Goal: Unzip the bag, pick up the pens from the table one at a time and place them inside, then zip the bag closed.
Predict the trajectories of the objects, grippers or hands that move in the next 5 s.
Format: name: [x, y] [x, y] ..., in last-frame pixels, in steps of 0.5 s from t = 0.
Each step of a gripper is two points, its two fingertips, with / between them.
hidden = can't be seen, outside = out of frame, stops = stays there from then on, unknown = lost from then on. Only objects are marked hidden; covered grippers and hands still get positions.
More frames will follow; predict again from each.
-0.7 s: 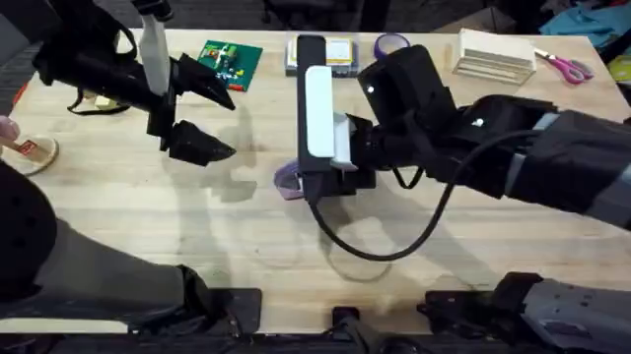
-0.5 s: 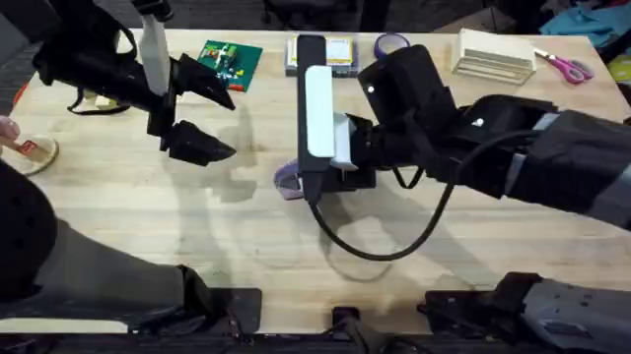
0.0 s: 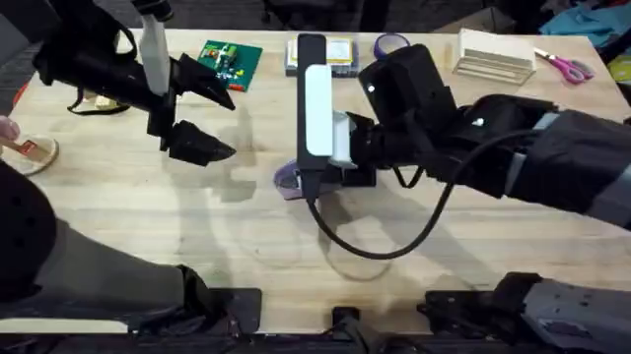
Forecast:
robot's left gripper: [235, 106]/[239, 145] [236, 106]/[239, 145] [240, 101]/[243, 141] [240, 101]/[243, 141] [240, 101]/[243, 141] [240, 101]/[243, 141] [240, 101]/[244, 141] [240, 101]/[244, 141] [240, 101]/[244, 141] [242, 103]/[246, 143] [274, 128]/[272, 169]
robot's right gripper: [309, 161]/[309, 161] [310, 154]/[310, 153] [310, 149]/[310, 146] [315, 181]/[318, 125] [318, 186]/[321, 131] [318, 187]/[320, 141] [318, 176]/[319, 157] [316, 163]/[316, 163] [316, 162]/[316, 162] [316, 155]/[316, 155] [316, 155]/[316, 155]

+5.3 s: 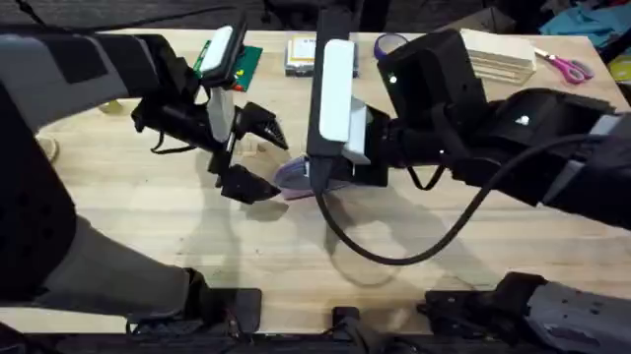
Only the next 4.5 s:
robot's left gripper: [288, 146]/[284, 187] [294, 144]/[293, 181] [298, 162]/[298, 163] [299, 162]/[299, 163] [299, 162]/[299, 163] [301, 162]/[301, 162] [301, 160]/[301, 161] [300, 154]/[300, 164] [300, 140]/[301, 178] [268, 94]/[285, 139]
robot's right gripper: [316, 155]/[316, 155] [316, 155]/[316, 155] [318, 153]/[318, 153] [345, 146]/[345, 146] [385, 129]/[385, 129] [427, 116]/[427, 116] [423, 122]/[446, 96] [410, 140]/[439, 100] [403, 145]/[430, 104] [409, 129]/[448, 97]

